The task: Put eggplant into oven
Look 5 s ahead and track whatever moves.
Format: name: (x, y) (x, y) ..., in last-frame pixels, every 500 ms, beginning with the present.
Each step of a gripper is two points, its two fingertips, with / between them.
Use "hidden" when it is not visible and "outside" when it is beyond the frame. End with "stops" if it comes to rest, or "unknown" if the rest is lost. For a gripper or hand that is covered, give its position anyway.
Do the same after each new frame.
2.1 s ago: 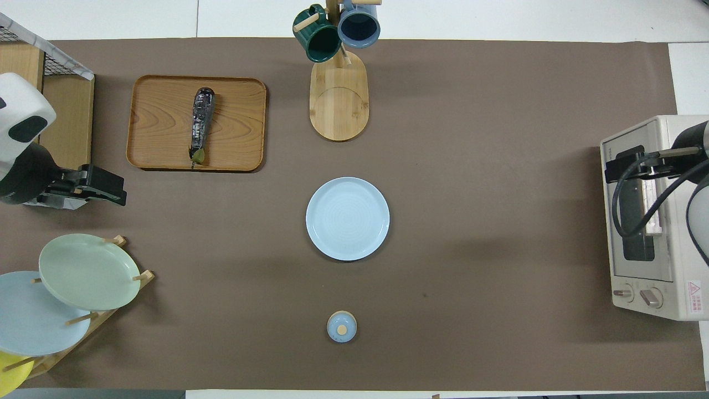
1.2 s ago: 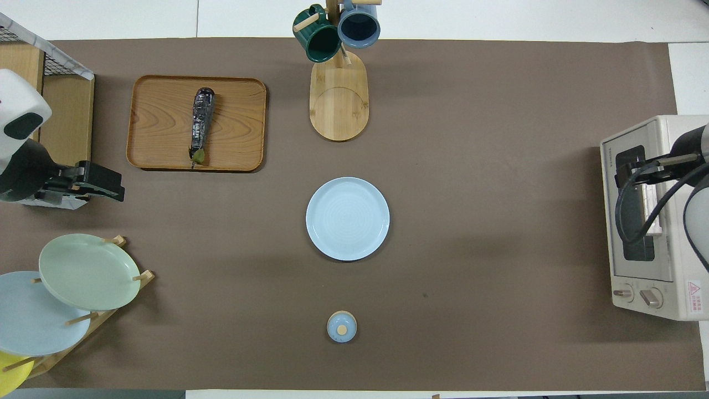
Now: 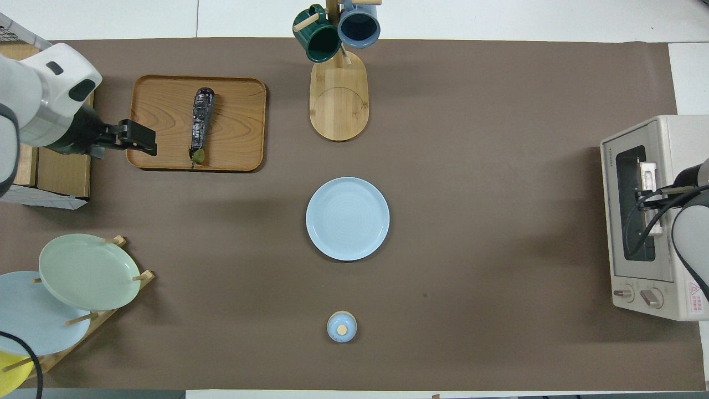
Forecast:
dark purple eggplant: (202, 126) (202, 126) (202, 126) (202, 126) (201, 126) (209, 131) (302, 197) (347, 228) stops
oven door with glass window: (637, 203) (637, 203) (627, 202) (607, 202) (588, 205) (574, 208) stops
robot's left gripper: (151, 146)/(102, 150) (176, 126)/(134, 126) (203, 119)/(166, 118) (214, 128)/(181, 125) (204, 125)/(193, 124) (212, 137)/(199, 138) (315, 193)/(301, 194) (352, 226)/(340, 226) (357, 224)/(331, 225) (302, 181)/(259, 186) (197, 156)/(151, 159)
robot's right gripper: (643, 203)/(643, 203) (651, 203)/(650, 203) (648, 204)/(647, 204) (580, 200)/(579, 200) (534, 191)/(534, 191) (525, 191)/(524, 191) (578, 185)/(571, 185) (573, 189)/(556, 190) (548, 189)/(525, 193) (505, 187)/(481, 191) (362, 198)/(331, 202)

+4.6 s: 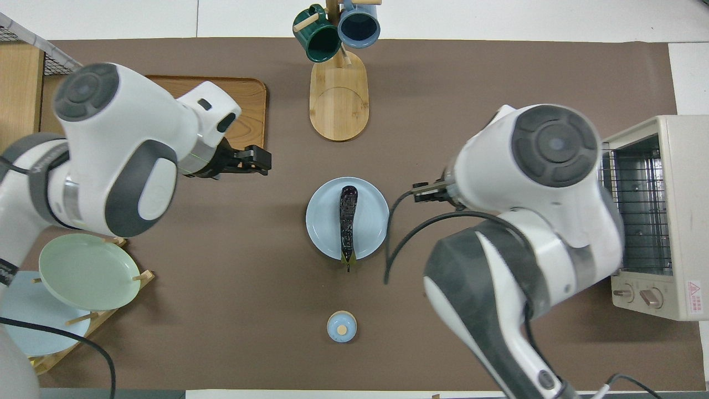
dark purple eggplant: (348, 224) (348, 224) (350, 224) (359, 223) (414, 206) hidden hidden hidden hidden hidden (634, 197)
light blue plate: (348, 218) (348, 218) (350, 218) (358, 218) (410, 203) (547, 191) (620, 199) (624, 202) (620, 203) hidden (630, 205)
robot's left gripper: (265, 167)/(221, 172) (177, 157)/(130, 160) (133, 181)/(77, 184) (115, 194)/(53, 196) (121, 182)/(62, 184) (122, 182)/(62, 184) (122, 182)/(62, 184) (130, 183)/(71, 186) stops
robot's right gripper: (465, 190)/(440, 194) (328, 203)/(301, 206) (323, 217)/(301, 221) (324, 227)/(323, 227) (413, 188)/(411, 188) (548, 201)/(547, 201) (592, 203)/(591, 203) (593, 205)/(586, 206) (564, 196)/(558, 197) (520, 210)/(520, 210) (519, 213)/(519, 213)

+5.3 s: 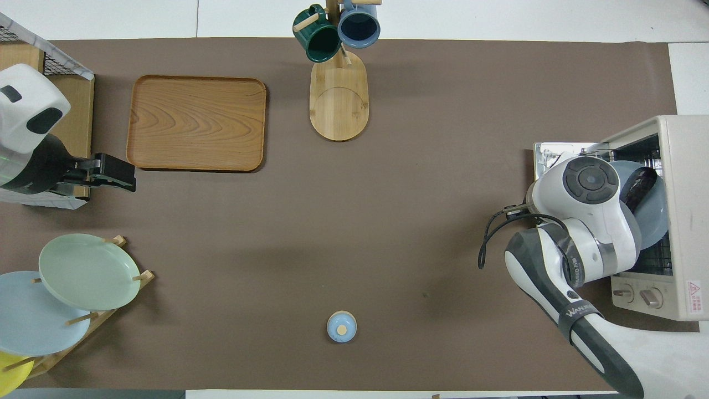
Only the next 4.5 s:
light blue plate: (630, 205) (633, 205) hidden hidden hidden hidden (660, 204) stops
oven door with glass window: (574, 208) (589, 205) (615, 202) (629, 202) (635, 203) stops
robot's right gripper: (527, 210)/(527, 210) (544, 206)/(544, 206) (620, 199)/(620, 199) (638, 198)/(624, 204) (662, 190)/(612, 207) (664, 180)/(609, 190) (676, 165)/(616, 167) (688, 165)/(626, 166) stops

